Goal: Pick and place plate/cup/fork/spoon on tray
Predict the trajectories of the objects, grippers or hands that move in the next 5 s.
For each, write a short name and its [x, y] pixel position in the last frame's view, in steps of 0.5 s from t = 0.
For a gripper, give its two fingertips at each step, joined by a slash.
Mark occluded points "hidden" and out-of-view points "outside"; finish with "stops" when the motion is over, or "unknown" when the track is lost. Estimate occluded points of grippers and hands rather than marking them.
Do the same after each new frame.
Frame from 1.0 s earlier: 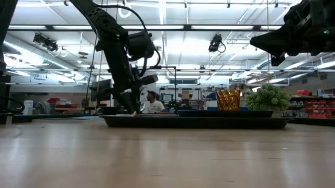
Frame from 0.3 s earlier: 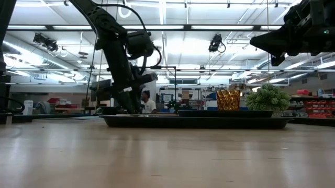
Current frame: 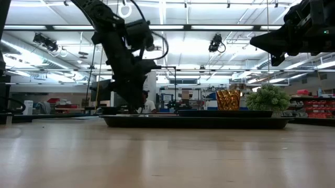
left gripper: [137, 110]/[144, 108] [182, 73]/[185, 70] [193, 55]/[195, 52] [174, 27]/[176, 24] [140, 30]/[142, 27] [109, 48]/[111, 46] [97, 54]/[99, 52] [89, 52]/[91, 49] [82, 46]/[84, 43] [81, 41]/[83, 38] [81, 38]/[83, 35]

